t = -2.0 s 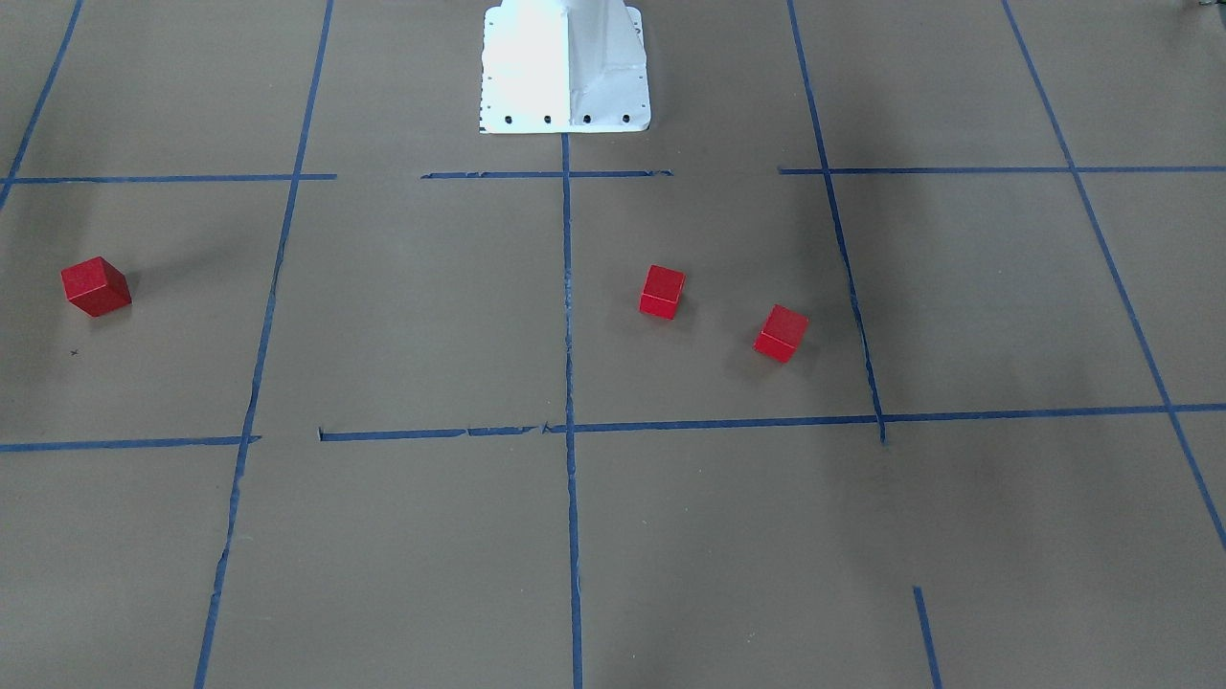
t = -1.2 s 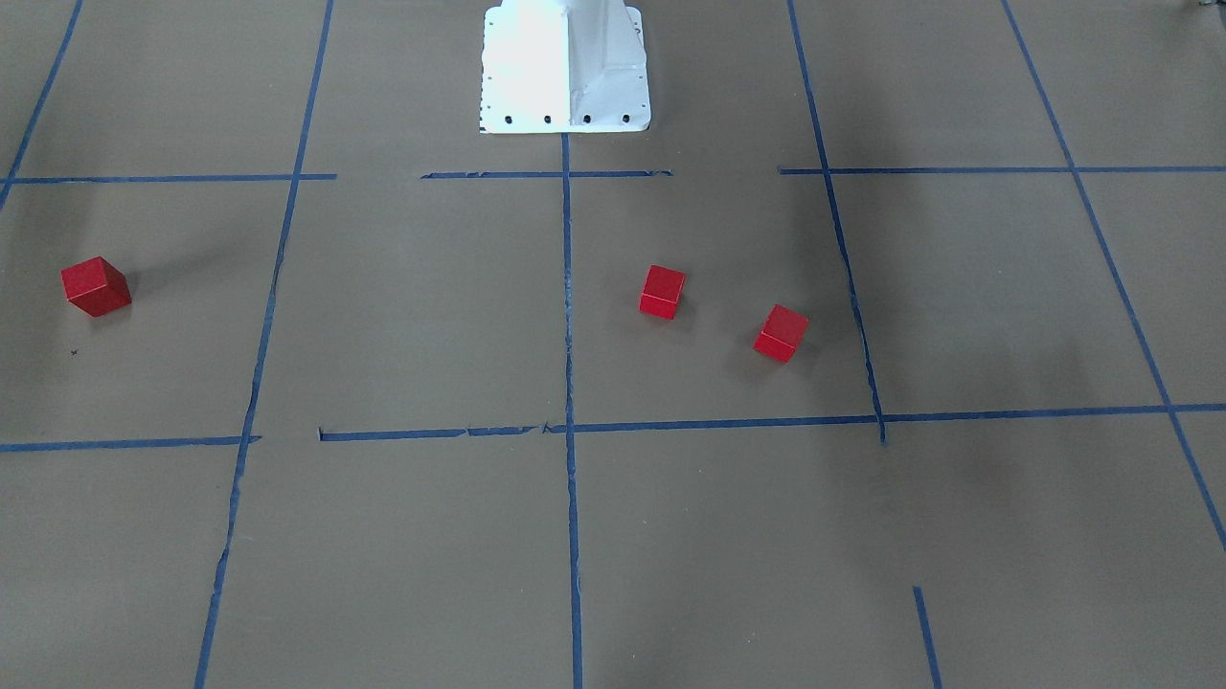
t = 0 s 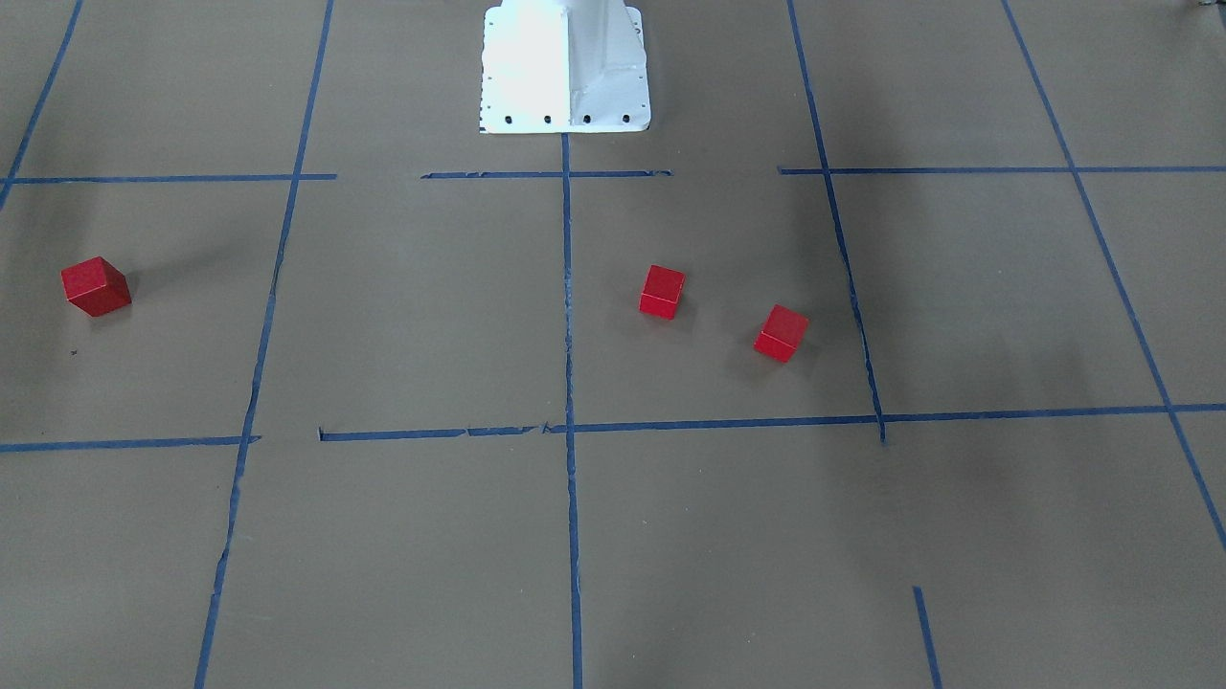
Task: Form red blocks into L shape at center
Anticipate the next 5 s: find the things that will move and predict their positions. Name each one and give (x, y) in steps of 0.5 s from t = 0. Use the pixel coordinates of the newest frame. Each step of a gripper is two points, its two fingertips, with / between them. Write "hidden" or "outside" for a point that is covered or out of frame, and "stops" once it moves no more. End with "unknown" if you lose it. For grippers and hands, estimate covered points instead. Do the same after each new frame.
red block: (96, 287) (96, 287) (96, 287) (96, 287) (96, 287) (96, 287) (97, 288) (99, 289) (104, 288) (111, 286) (164, 280)
robot's right gripper: outside outside outside outside (72, 289)/outside (96, 286)/(22, 311) (118, 281)/(46, 307) (127, 280)/(57, 306) (129, 282)/(61, 308) (121, 288)/(75, 305) (173, 281)/(132, 298)

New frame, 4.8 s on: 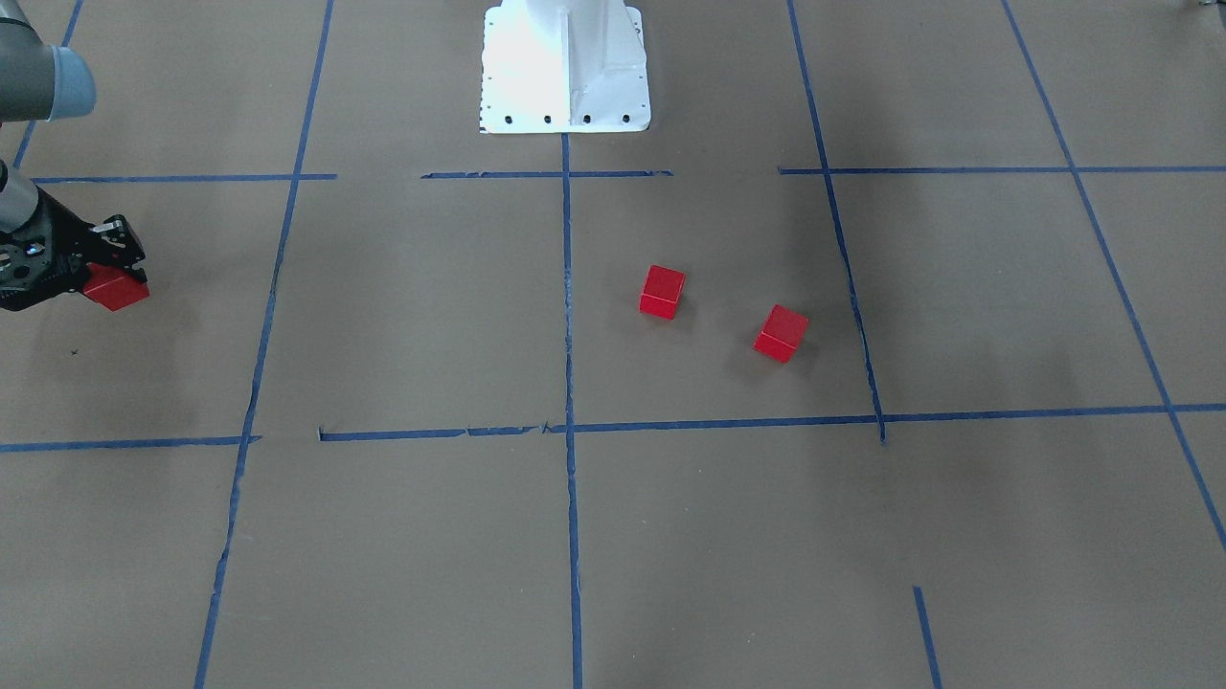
red block: (115, 285) (262, 271) (409, 256) (516, 247) (542, 248) (567, 249) stops
robot's right gripper: (139, 283)/(98, 300) (291, 276)/(251, 291) (470, 249)/(430, 259) (569, 259)/(530, 261) (589, 261)/(552, 261) (585, 263)/(548, 263) (582, 263)/(546, 263) (582, 261)/(545, 262) (581, 261)/(545, 262) (584, 261)/(544, 262) (600, 247)/(537, 251)

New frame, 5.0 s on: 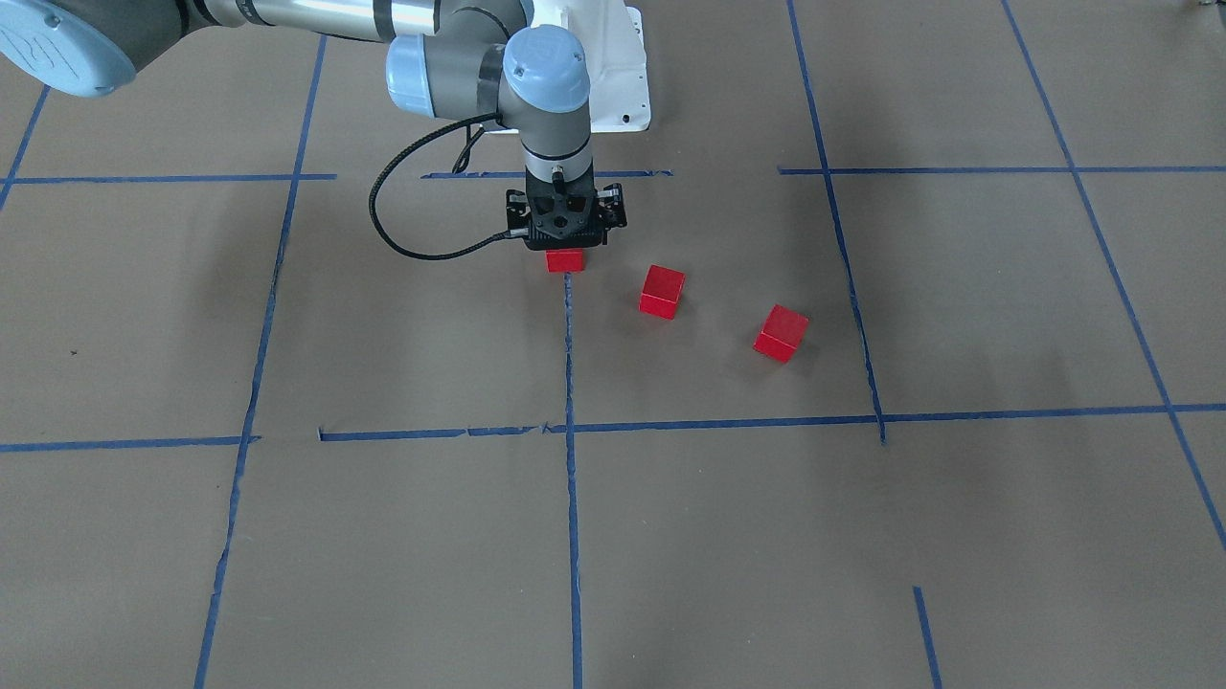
robot's left gripper: outside outside/(1210, 166) (1144, 219)/(1083, 196) (975, 238)/(920, 209) (802, 246)/(747, 212) (728, 274)/(669, 245) (699, 288)/(639, 263) (692, 296)/(633, 273) (692, 305)/(634, 284) (681, 313)/(642, 299) (678, 302)/(642, 294)
robot's right gripper: (600, 247)/(537, 251) (558, 227)/(491, 232) (495, 217)/(425, 220) (413, 228)/(340, 233) (303, 240)/(227, 248) (261, 247)/(183, 254) stops

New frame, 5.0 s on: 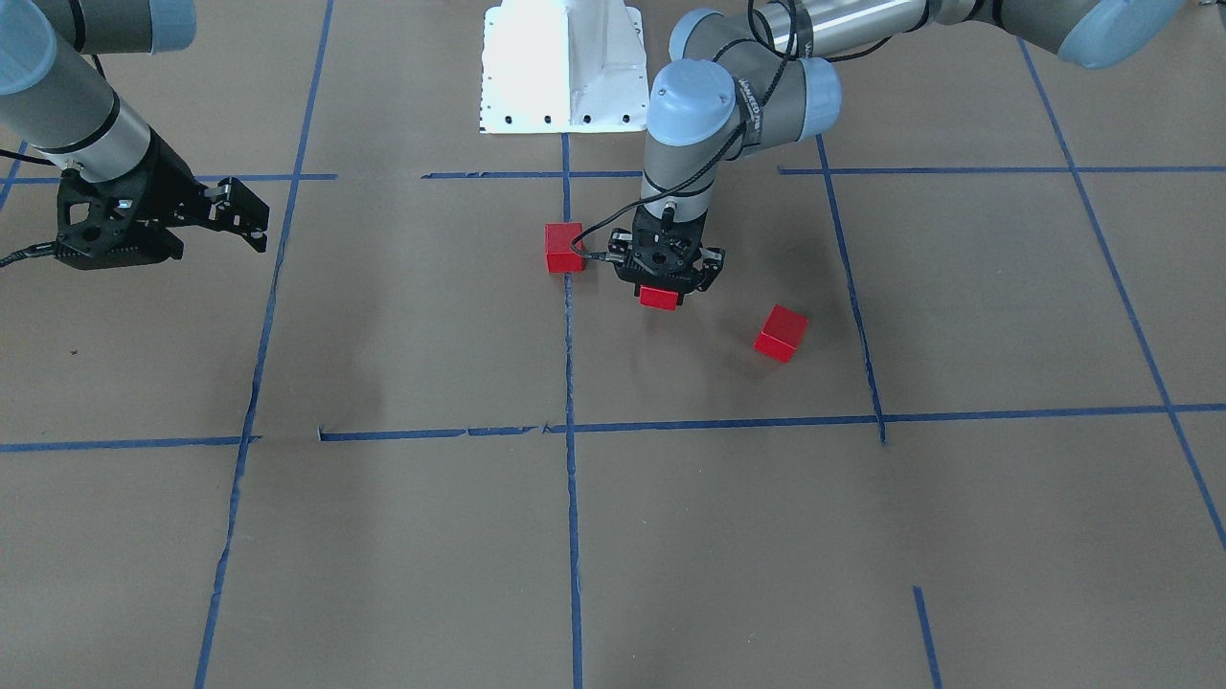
red block: (661, 283) (628, 277) (596, 272) (583, 276) (575, 278) (569, 278) stops
robot's left gripper: (678, 302)/(642, 294) (646, 290)/(608, 288) (615, 288)/(577, 287) (598, 293)/(561, 293) (590, 295)/(553, 296) (588, 293)/(551, 294) (589, 291)/(553, 293) (587, 286)/(550, 288) (585, 285)/(548, 287) (591, 284)/(539, 285) (592, 283)/(528, 283)

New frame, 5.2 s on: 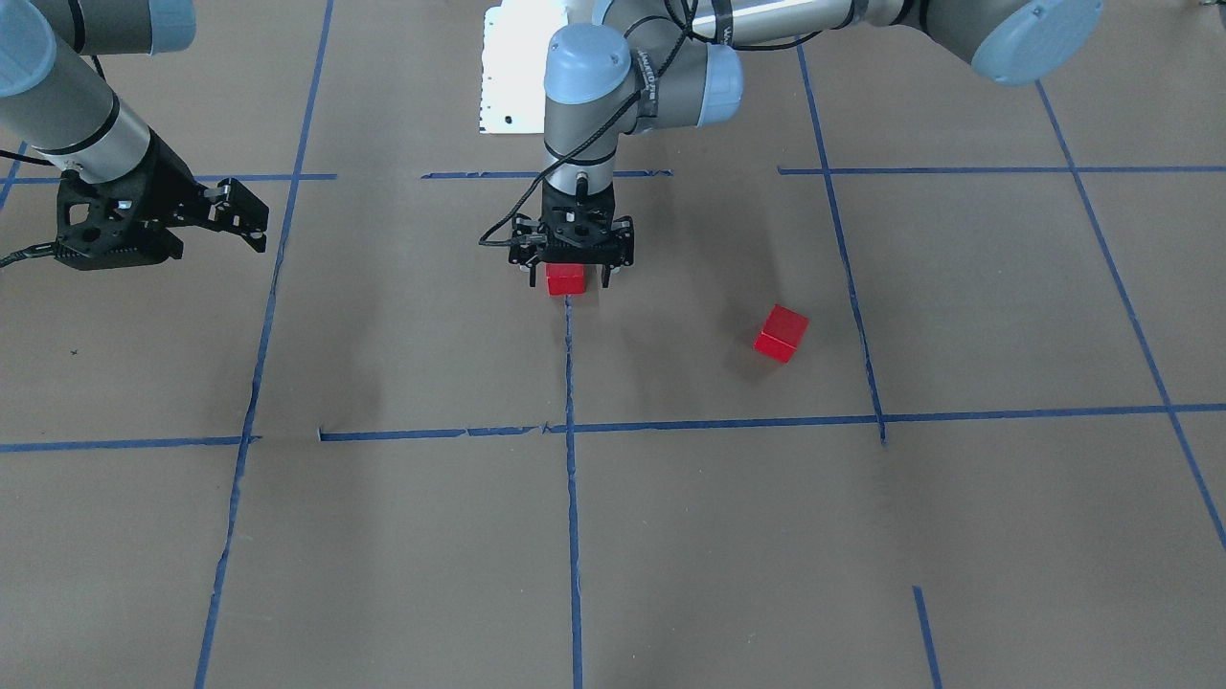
red block: (782, 333) (782, 333) (782, 333) (782, 333) (781, 333) (781, 334) (780, 335) (778, 333) (764, 326) (728, 310) (690, 279)
robot's left gripper: (602, 286)/(536, 285) (689, 308)/(620, 299) (799, 347)/(730, 328) (820, 350)/(755, 328) (819, 350)/(755, 329) (820, 353)/(756, 332) (812, 351)/(751, 331) (801, 349)/(754, 332) (787, 342)/(750, 331) (755, 324)/(716, 324) (708, 280)/(673, 293)

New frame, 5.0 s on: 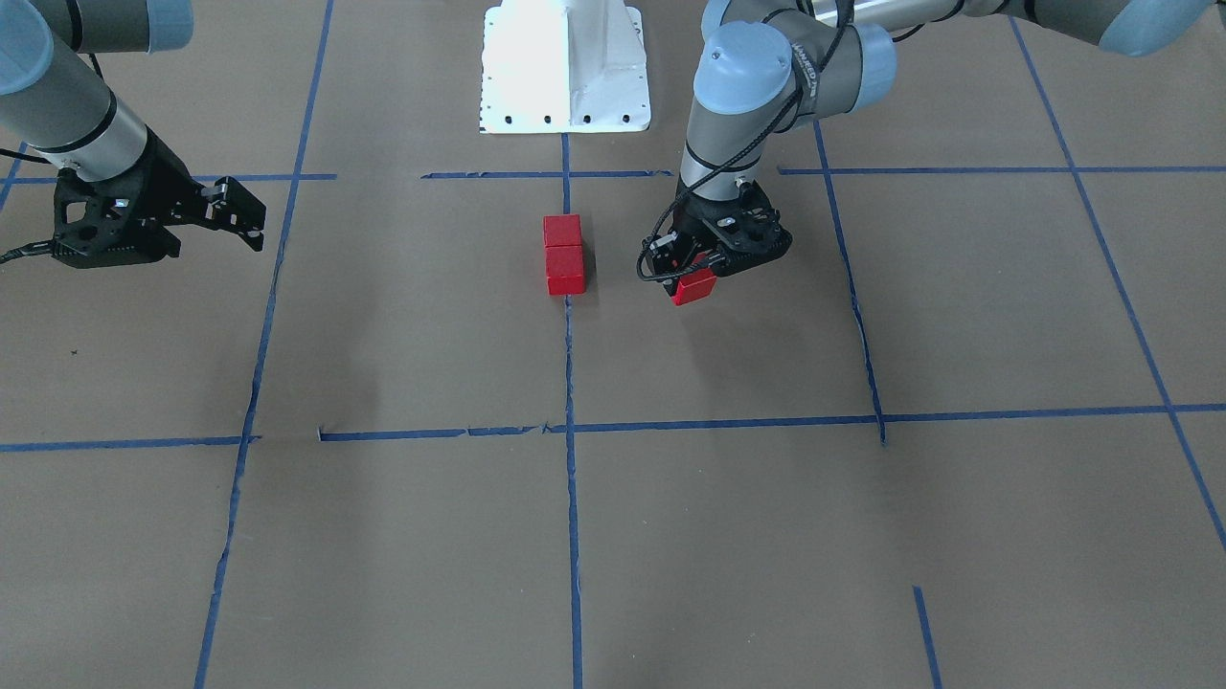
red block: (690, 279) (671, 266) (655, 256) (653, 262) (643, 261) (632, 260) (624, 263) (616, 266) (610, 267) stops
robot's left gripper: (708, 280)/(673, 293) (677, 256)/(658, 281) (666, 249)/(655, 276) (661, 253)/(657, 282) (645, 247)/(646, 278) (636, 250)/(640, 281) (626, 254)/(632, 285) (615, 259)/(622, 290) stops

